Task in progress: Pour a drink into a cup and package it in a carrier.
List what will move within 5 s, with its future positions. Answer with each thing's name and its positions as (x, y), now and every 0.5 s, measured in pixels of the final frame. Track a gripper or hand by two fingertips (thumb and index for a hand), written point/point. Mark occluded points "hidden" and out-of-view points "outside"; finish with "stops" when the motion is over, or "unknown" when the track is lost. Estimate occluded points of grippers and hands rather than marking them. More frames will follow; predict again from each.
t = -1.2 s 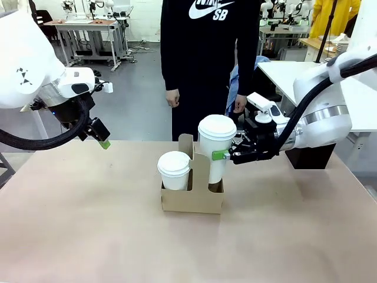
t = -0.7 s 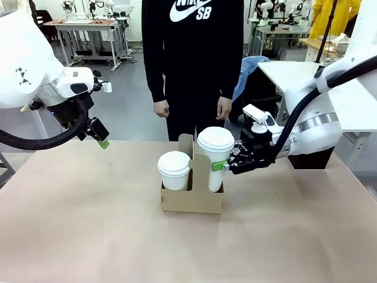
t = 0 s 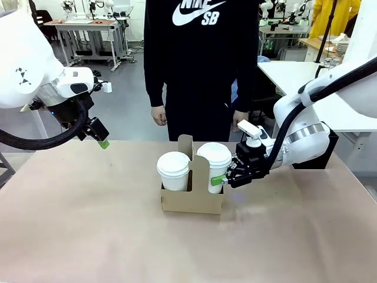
white lidded paper cup: (214, 172) (215, 175) (215, 176) (215, 176) (216, 176) (216, 176) (216, 176) (216, 176) (216, 175) (217, 167) (236, 130)
white lidded paper cup: (175, 177) (177, 177) (178, 176) (178, 176) (178, 176) (178, 176) (178, 176) (178, 176) (179, 175) (179, 166) (209, 132)
brown cardboard cup carrier: (193, 184) (194, 183) (196, 183) (196, 183) (196, 183) (196, 183) (196, 183) (196, 183) (196, 181) (196, 173) (221, 137)
hand on the left: (166, 122)/(162, 125) (167, 134)/(163, 137) (166, 141)/(161, 145) (160, 142)/(156, 145) (154, 142)/(150, 146) (167, 142)/(163, 146) (181, 140)/(177, 144) (185, 133)/(181, 136) (200, 113)/(199, 117) (203, 129)/(198, 133) (228, 104)/(223, 108)
hand on the right: (234, 129)/(237, 132) (236, 135)/(240, 138) (235, 139)/(239, 142) (230, 140)/(234, 143) (225, 140)/(230, 143) (240, 140)/(244, 144) (249, 140)/(253, 144) (248, 141)/(252, 144) (247, 138)/(251, 141) (238, 127)/(241, 130) outside
robot's right gripper: (198, 166)/(210, 182) (200, 170)/(210, 186) (204, 167)/(215, 185) (221, 156)/(231, 175) (260, 145)/(265, 161) (309, 139)/(302, 152) stops

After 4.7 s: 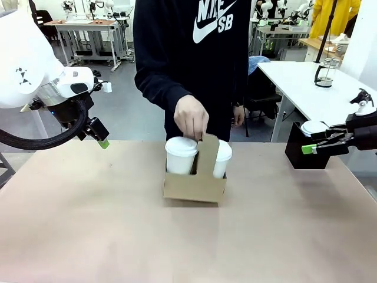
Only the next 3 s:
white lidded paper cup: (217, 163) (249, 107) (287, 78) hidden hidden hidden hidden
white lidded paper cup: (180, 162) (229, 113) (292, 83) (320, 80) (328, 79) (332, 78) (333, 78)
brown cardboard cup carrier: (196, 170) (239, 115) (286, 85) (327, 80) (337, 79) (339, 79) (340, 79)
hand on the left: (204, 135)/(198, 139) (244, 84)/(239, 88) (299, 58)/(296, 61) (343, 58)/(344, 57) (323, 78)/(323, 78) (287, 103)/(285, 105) (266, 119)/(262, 121)

